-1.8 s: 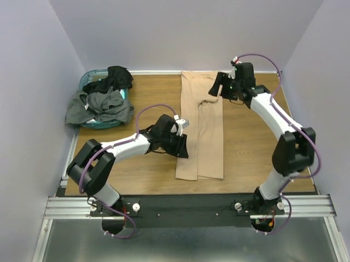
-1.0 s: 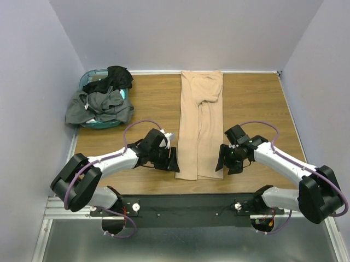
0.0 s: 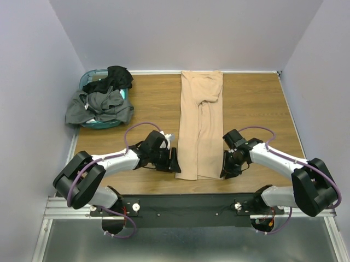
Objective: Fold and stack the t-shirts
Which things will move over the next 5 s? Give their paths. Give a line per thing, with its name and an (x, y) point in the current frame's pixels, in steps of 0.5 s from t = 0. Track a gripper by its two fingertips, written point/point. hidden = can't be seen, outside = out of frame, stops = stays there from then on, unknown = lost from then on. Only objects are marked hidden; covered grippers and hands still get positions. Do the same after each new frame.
tan t-shirt: (201, 126) (201, 126) (201, 127) (201, 126) (201, 116) (201, 111) (202, 106) (202, 104) stops
robot's left gripper: (173, 171)/(181, 172) (179, 173)/(183, 174) (182, 177)/(182, 177) (182, 171)/(182, 171) (182, 149)/(182, 149) (183, 127)/(183, 127) (185, 112)/(185, 112) (181, 110)/(185, 110) (176, 110)/(183, 109) (178, 126)/(185, 126) (179, 132)/(186, 132)
robot's right gripper: (221, 176)/(225, 177) (221, 177)/(222, 177) (221, 178)/(221, 178) (222, 170)/(222, 170) (219, 150)/(219, 150) (216, 128)/(216, 128) (221, 114)/(221, 114) (220, 107)/(222, 107) (218, 101)/(231, 104) (220, 121)/(231, 124) (222, 130)/(232, 134)

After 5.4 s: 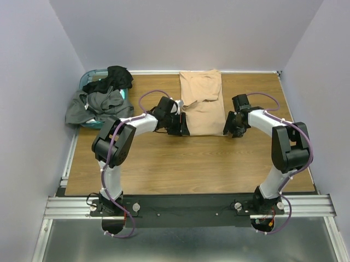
tan t-shirt: (203, 104) (203, 104) (203, 104) (201, 106) (202, 113) (202, 123) (204, 123) (206, 122) (206, 120) (205, 118) (204, 116)
robot's left gripper: (183, 135)/(189, 134) (183, 135)/(187, 135) (185, 135)/(185, 135) (179, 132)/(179, 132) (176, 136)/(176, 136) (175, 139)/(175, 139) (179, 136)/(179, 136) (179, 121)/(179, 121) (179, 110)/(179, 110) (178, 108)/(178, 108) (177, 106)/(177, 106)
robot's right gripper: (225, 133)/(232, 136) (225, 134)/(228, 135) (225, 134)/(225, 134) (228, 130)/(228, 130) (231, 134)/(231, 134) (237, 140)/(237, 140) (238, 131)/(238, 131) (236, 113)/(236, 113) (231, 104)/(231, 104) (227, 100)/(227, 100) (226, 98)/(226, 98)

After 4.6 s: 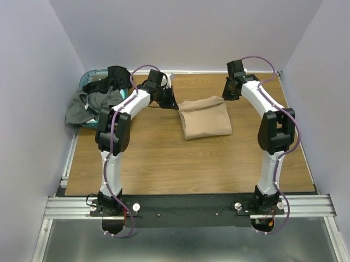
tan t-shirt: (205, 118) (204, 116) (205, 114) (206, 114) (206, 114) (206, 114) (206, 114) (206, 114) (206, 115) (211, 110) (237, 98)
robot's left gripper: (178, 108)/(178, 108) (177, 105)/(177, 105) (168, 100)/(175, 99) (177, 108)/(185, 107) (177, 112)/(186, 111) (180, 113)/(188, 111) (186, 115)/(186, 115) (186, 116)/(186, 116) (186, 116)/(186, 116) (181, 116)/(187, 116) (173, 114)/(180, 114)
robot's right gripper: (226, 99)/(226, 99) (225, 98)/(225, 98) (221, 91)/(234, 95) (224, 99)/(238, 103) (224, 105)/(237, 109) (222, 106)/(234, 110) (223, 111)/(232, 116) (219, 108)/(226, 113) (212, 114)/(216, 115) (221, 110)/(221, 110) (249, 98)/(249, 98)

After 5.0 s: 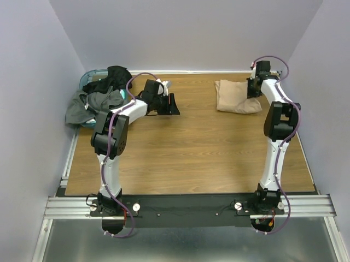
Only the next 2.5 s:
tan t-shirt: (237, 98) (252, 92) (261, 91) stops
robot's left gripper: (173, 114)/(180, 114) (170, 116)/(177, 116) (170, 113)/(177, 113) (167, 102)/(174, 103) (156, 95)/(164, 96) (142, 98)/(151, 98)
robot's right gripper: (249, 98)/(249, 98) (264, 92)/(264, 92) (267, 90)/(283, 90) (266, 91)/(282, 94) (252, 88)/(269, 92) (229, 108)/(245, 111)

